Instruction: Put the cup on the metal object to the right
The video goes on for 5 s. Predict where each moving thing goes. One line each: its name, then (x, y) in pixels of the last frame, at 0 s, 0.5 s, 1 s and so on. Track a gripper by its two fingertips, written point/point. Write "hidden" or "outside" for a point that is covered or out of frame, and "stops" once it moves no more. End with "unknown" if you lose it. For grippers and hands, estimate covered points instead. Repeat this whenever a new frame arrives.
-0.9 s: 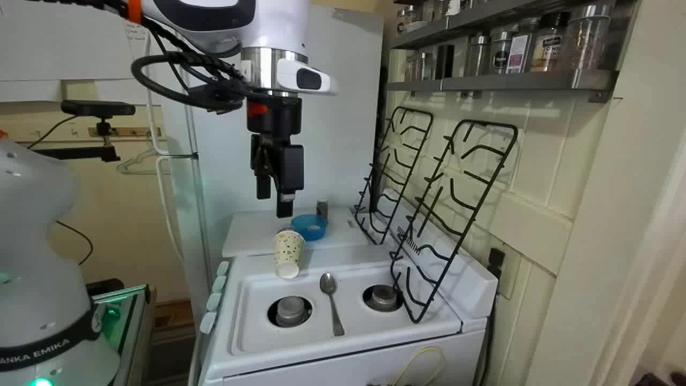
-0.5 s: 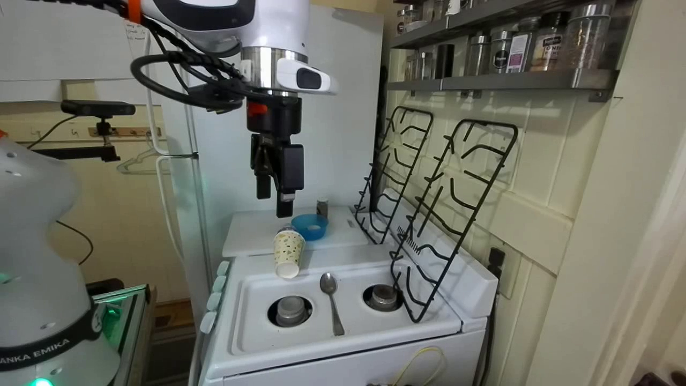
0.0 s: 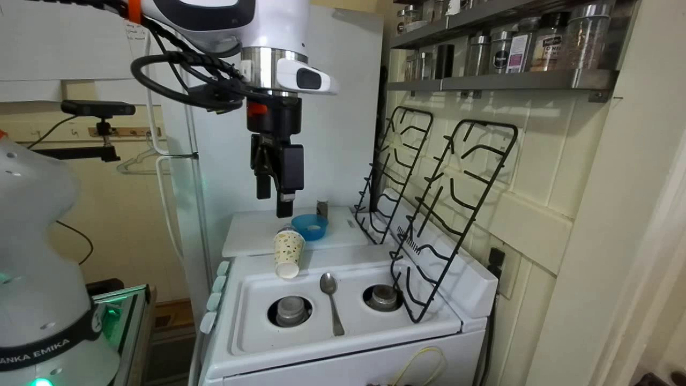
gripper: (284, 217)/(264, 201) (283, 217)/(266, 201) (270, 220)/(276, 206) (253, 232)/(272, 219) (251, 234)/(280, 223) (248, 257)/(285, 248) (250, 258)/(288, 250) (261, 263)/(298, 258) (265, 267)/(300, 263) (265, 274)/(300, 270) (273, 273)/(306, 270)

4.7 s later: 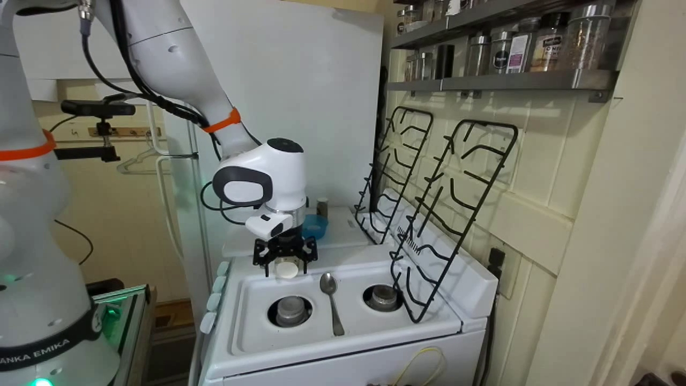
speckled paper cup: (288, 253) (291, 254) (294, 252) (296, 233) (300, 241) (310, 251) (309, 265) (307, 280) (304, 291) (296, 295) (290, 297)
gripper: (269, 275)/(303, 271) (274, 273)/(306, 269) (284, 277)/(307, 273) (285, 249)/(306, 242) (289, 260)/(311, 252) (301, 265)/(325, 256) (312, 271)/(338, 260) (311, 277)/(337, 266) (299, 292)/(327, 283) (292, 290)/(318, 283) (286, 288)/(313, 281)

